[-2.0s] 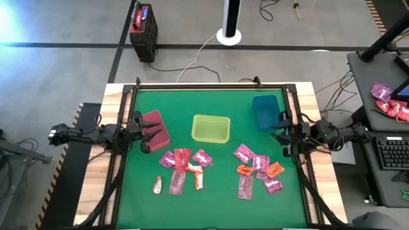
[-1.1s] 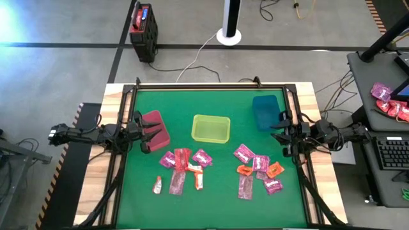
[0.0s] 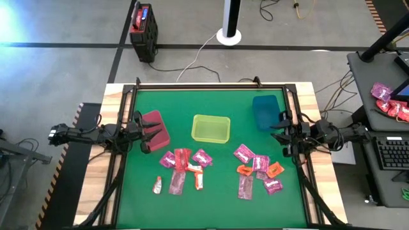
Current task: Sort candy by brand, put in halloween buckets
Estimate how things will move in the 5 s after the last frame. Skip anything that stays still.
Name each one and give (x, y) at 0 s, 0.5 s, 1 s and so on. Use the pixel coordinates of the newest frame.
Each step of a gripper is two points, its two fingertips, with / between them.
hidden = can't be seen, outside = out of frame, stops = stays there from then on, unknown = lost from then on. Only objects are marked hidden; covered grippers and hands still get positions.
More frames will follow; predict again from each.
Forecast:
crumpled orange candy: (245, 170) (245, 170) (245, 170) (245, 170) (245, 170) hidden hidden hidden (242, 167) (214, 130) (212, 131)
robot's left gripper: (161, 124)/(162, 129) (161, 124)/(162, 129) (156, 116)/(157, 120) (156, 118)/(156, 121) (163, 129)/(163, 133) (165, 131)/(165, 135) (168, 131)/(168, 136) (169, 132)/(169, 136) (170, 133)/(170, 137) (171, 132)/(171, 137) (177, 139)/(177, 143)
robot's right gripper: (268, 134)/(268, 129) (268, 135)/(268, 129) (259, 132)/(259, 128) (256, 133)/(258, 129) (250, 146)/(251, 141) (249, 163)/(250, 159) (245, 172)/(246, 168) (246, 171)/(246, 169) (243, 166)/(243, 166) (215, 128)/(215, 128) (210, 123)/(211, 121)

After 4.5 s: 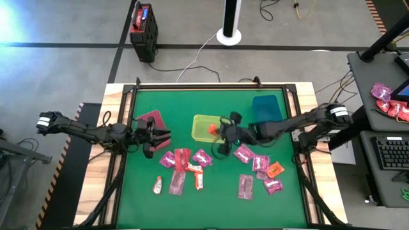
robot's left gripper: (171, 132)/(171, 137) (177, 139)/(177, 143) (181, 152)/(182, 157) (181, 170)/(183, 174) (178, 176)/(181, 179) (183, 169)/(187, 171) (178, 164)/(183, 168) stops
robot's right gripper: (215, 128)/(215, 128) (210, 123)/(211, 121) (215, 130)/(216, 126) (222, 143)/(224, 138) stops

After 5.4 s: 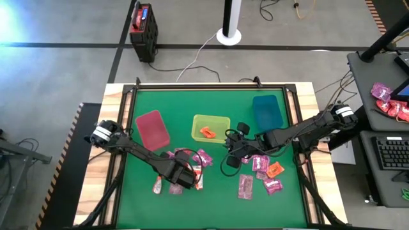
red candy packet: (180, 160) (179, 160) (178, 160) (178, 160) hidden hidden hidden hidden hidden hidden (155, 135)
robot's left gripper: (179, 165)/(184, 168) (179, 166)/(183, 169) (181, 169)/(181, 169) (181, 165)/(181, 165) (154, 134)/(154, 134) (147, 135)/(147, 135) (147, 132)/(149, 133) (156, 127)/(161, 133) (186, 130)/(187, 138) (191, 135)/(191, 143) (192, 134)/(192, 143)
robot's right gripper: (223, 145)/(225, 141) (223, 145)/(225, 141) (224, 146)/(225, 141) (224, 146)/(225, 141) (224, 146)/(225, 141) (224, 146)/(226, 141) (222, 136)/(224, 132) (224, 142)/(225, 138) (246, 158)/(247, 155) (239, 155)/(241, 150) (238, 158)/(241, 152)

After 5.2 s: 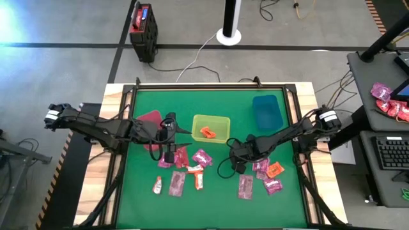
robot's left gripper: (192, 134)/(192, 142) (192, 134)/(192, 142) (190, 140)/(190, 149) (190, 145)/(189, 154) stops
robot's right gripper: (238, 157)/(241, 153) (239, 155)/(239, 155) (241, 153)/(241, 152) (241, 156)/(245, 150) (242, 155)/(245, 151) (243, 154)/(243, 154) (244, 152)/(245, 150) (238, 155)/(243, 146) (241, 152)/(241, 151) (240, 148)/(240, 148) (250, 146)/(251, 146)

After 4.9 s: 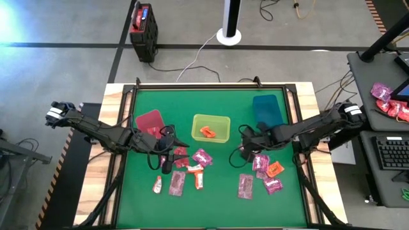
purple candy packet: (249, 148) (249, 148) hidden (248, 148) (242, 154) (241, 153) (239, 153) (238, 152) (237, 152) (244, 140) (254, 125)
robot's right gripper: (247, 142)/(247, 142) (247, 155)/(247, 148) (248, 158)/(250, 150) (244, 158)/(244, 158) (242, 156)/(242, 156) (238, 155)/(241, 147) (239, 158)/(243, 149) (237, 157)/(237, 156) (235, 150)/(235, 150) (259, 114)/(259, 114) (269, 111)/(271, 111)

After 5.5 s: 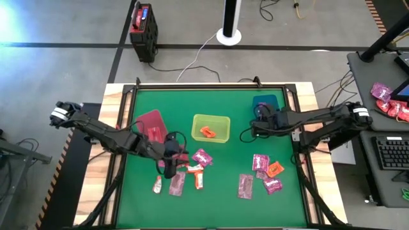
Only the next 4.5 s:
orange and white candy bar: (194, 169) (194, 169) (194, 169) (194, 168) (194, 167) hidden (205, 130) (204, 133) stops
robot's left gripper: (189, 155)/(189, 162) (189, 166)/(190, 174) (193, 168)/(194, 176) (192, 167)/(193, 174) (193, 169)/(193, 172) (197, 151)/(197, 154) (203, 128)/(203, 131) (203, 126)/(204, 132) (207, 141)/(206, 149) (204, 151)/(203, 159)
robot's right gripper: (262, 115)/(268, 112) (252, 124)/(258, 120) (250, 128)/(259, 122) (250, 128)/(259, 122) (250, 128)/(258, 122) (249, 129)/(258, 122) (249, 129)/(257, 122) (247, 131)/(255, 123) (242, 171)/(243, 161) (245, 183)/(246, 172)

